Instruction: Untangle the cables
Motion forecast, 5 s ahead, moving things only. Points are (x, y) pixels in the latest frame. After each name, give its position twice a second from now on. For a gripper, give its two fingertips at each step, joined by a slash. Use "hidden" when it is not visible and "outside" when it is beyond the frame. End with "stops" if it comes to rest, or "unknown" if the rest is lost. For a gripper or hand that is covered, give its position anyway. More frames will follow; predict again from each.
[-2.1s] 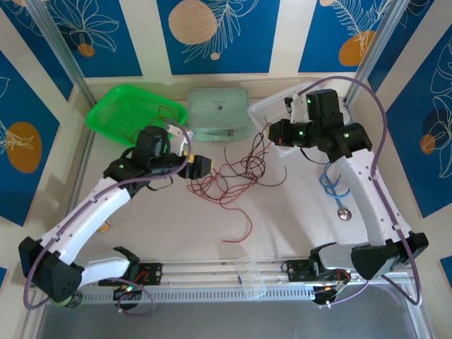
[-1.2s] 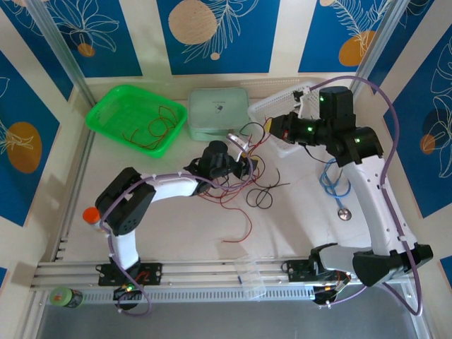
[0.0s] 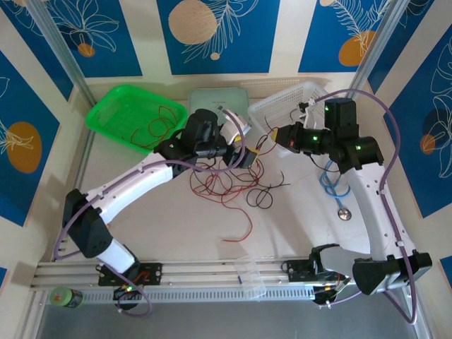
long red cable: (239, 186) (239, 187) (239, 187) (245, 187) (252, 187) (253, 184) (248, 188) (242, 193) (236, 199) (239, 190) (244, 178)
short black cable: (252, 152) (250, 153) (249, 153) (228, 152) (208, 150) (201, 144) (223, 138) (252, 132) (280, 126) (288, 128) (290, 132)
robot's left gripper: (244, 137)/(256, 152) (249, 138)/(257, 149) (255, 146)/(257, 148) (219, 129)/(219, 129) (186, 136)/(186, 136) (179, 138)/(180, 138) (209, 85)/(209, 85) (259, 68)/(259, 68) (280, 103)/(282, 104) (269, 104)/(284, 112) (241, 106)/(259, 119)
robot's right gripper: (273, 137)/(273, 137) (270, 141)/(270, 141) (268, 142)/(268, 142) (298, 141)/(299, 141) (327, 151)/(327, 151) (326, 145)/(326, 145) (291, 164)/(291, 164) (271, 193)/(271, 193) (268, 203)/(268, 203) (270, 191)/(270, 191) (281, 164)/(281, 164)

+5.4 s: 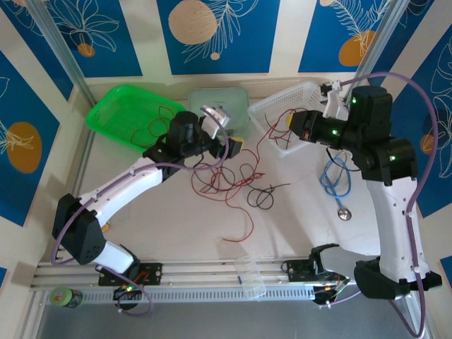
long red cable: (248, 169) (254, 154) (259, 139) (257, 143) (257, 140) (242, 138) (226, 137) (223, 136) (223, 136) (219, 131) (209, 117)
coiled black cable: (264, 196) (264, 196) (264, 196) (264, 196) (264, 196) (253, 190) (241, 183) (239, 182) (239, 182) (239, 182) (242, 181)
long black cable: (222, 176) (223, 178) (225, 179) (225, 180) (223, 179) (219, 181) (215, 182) stops
short red cable: (217, 182) (225, 179) (233, 177) (234, 177) (232, 177) (229, 175) (227, 173) (226, 173) (226, 173) (226, 171) (226, 165)
thin red cable: (237, 172) (240, 171) (243, 169) (245, 172) (241, 169) (235, 169) (230, 168) (229, 168) (229, 168) (228, 166) (229, 162)
robot's left gripper: (224, 125)/(242, 140) (241, 134)/(258, 149) (244, 141)/(259, 154) (255, 123)/(268, 132) (256, 122)/(256, 122) (231, 101)/(231, 102) (225, 100)/(225, 101) (223, 98)/(223, 98) (222, 98)/(223, 98) (215, 91)/(215, 91) (176, 54)/(177, 54)
robot's right gripper: (289, 120)/(289, 120) (292, 78)/(292, 78) (300, 61)/(300, 61) (295, 74)/(295, 74) (292, 100)/(292, 100) (233, 152)/(233, 152) (232, 176)/(246, 175) (240, 187)/(257, 174) (230, 182)/(243, 160) (236, 165)/(236, 165) (249, 182)/(250, 182)

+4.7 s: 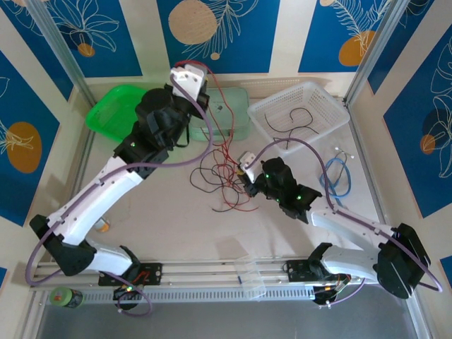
long red cable: (217, 129) (203, 109) (188, 104) (165, 114) (167, 107) (160, 104) (153, 100) (145, 96) (134, 97) (149, 88) (148, 74)
coiled black cable: (239, 182) (244, 180) (244, 172) (242, 169) (242, 169) (242, 169) (242, 169) (244, 169) (248, 170) stops
long black cable: (215, 182) (215, 182) (215, 182) (215, 184) (215, 184) (215, 184) (215, 184) (220, 184) (229, 185) stops
short red cable: (225, 170) (227, 161) (226, 157) (199, 166) (200, 170) (200, 172) (201, 174) (207, 177) (215, 180) (217, 182) (218, 184)
thin red cable: (227, 165) (230, 160) (230, 156) (223, 164) (225, 165) (225, 166) (225, 166) (228, 167) (235, 169) stops
robot's left gripper: (201, 75)/(201, 75) (168, 50)/(168, 50) (147, 51)/(148, 51) (159, 59)/(159, 59) (162, 51)/(163, 51) (156, 50)/(156, 51) (149, 42)/(149, 42) (113, 26)/(114, 26) (99, 23)/(100, 23) (124, 19)/(125, 19) outside
robot's right gripper: (241, 170)/(241, 170) (255, 181)/(256, 181) (264, 167)/(268, 167) (251, 170)/(270, 163) (212, 152)/(229, 154) (194, 154)/(205, 169) (189, 174)/(191, 176) (212, 185)/(212, 186) (230, 188)/(231, 189) (218, 174)/(234, 177) (230, 184)/(248, 187)

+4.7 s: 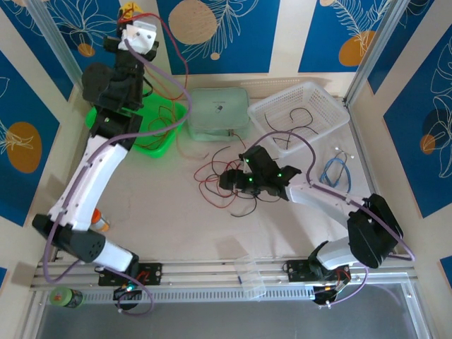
long red cable: (162, 81) (138, 69) (122, 61) (121, 60) (117, 61) (127, 82) (136, 102) (115, 106) (111, 100) (111, 96) (117, 97)
robot's left gripper: (130, 5)/(131, 5) outside (95, 10)/(95, 10) outside outside outside (120, 47)/(121, 47) (84, 40)/(84, 40) (96, 40)/(96, 40) (94, 40)/(94, 40) (90, 41)/(90, 41)
robot's right gripper: (223, 183)/(240, 185) (235, 180)/(253, 184) (235, 183)/(252, 188) (230, 178)/(247, 183) (229, 176)/(246, 182) (225, 180)/(242, 184) (228, 182)/(245, 186) (208, 180)/(224, 179) (172, 171)/(183, 153) (145, 158)/(156, 141) (153, 127)/(153, 127)

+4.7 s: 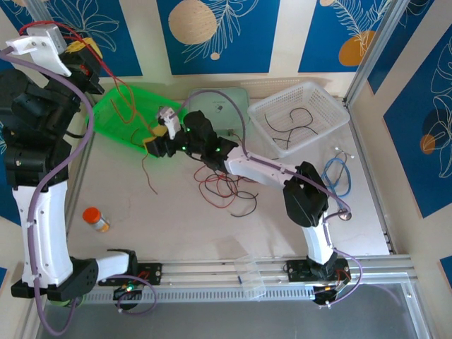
long red cable: (108, 92) (123, 100) (137, 108) (146, 111) (151, 110) (151, 115) (147, 122) (145, 125) stops
robot's left gripper: (91, 41)/(91, 41) (99, 53)/(99, 53) (144, 102)/(144, 102) (147, 99)/(147, 99) (145, 84)/(145, 84) (143, 88)/(144, 88) (136, 102)/(136, 102) (124, 94)/(124, 94) (128, 108)/(131, 108) (123, 105)/(145, 103) (137, 102)/(162, 101)
robot's right gripper: (145, 142)/(154, 131) (160, 122)/(160, 122) (171, 76)/(171, 75) (154, 79)/(154, 79) (159, 79)/(160, 79) (163, 98)/(163, 97) (155, 127)/(167, 119) (158, 126)/(173, 113) (180, 148)/(195, 136) (228, 159)/(249, 153) (230, 169)/(248, 173)

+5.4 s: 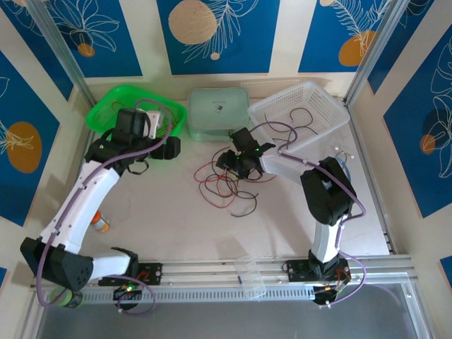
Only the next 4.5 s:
short red cable: (218, 184) (217, 168) (221, 134) (221, 139) (222, 144) (222, 145) (220, 145) (207, 132) (175, 110) (150, 103)
robot's left gripper: (152, 143)/(176, 144) (163, 147)/(185, 152) (184, 144)/(203, 158) (205, 134)/(224, 155) (218, 146)/(231, 168) (201, 136)/(220, 157) (211, 141)/(214, 144) (202, 134)/(202, 134) (156, 95)/(156, 95) (134, 99)/(134, 99)
robot's right gripper: (221, 167)/(231, 172) (219, 147)/(220, 147) (228, 110)/(228, 110) (224, 125)/(224, 125) (231, 128)/(231, 128) (228, 130)/(229, 130) (228, 131)/(228, 131) (223, 134)/(236, 133) (234, 150)/(253, 150) (245, 172)/(264, 174)

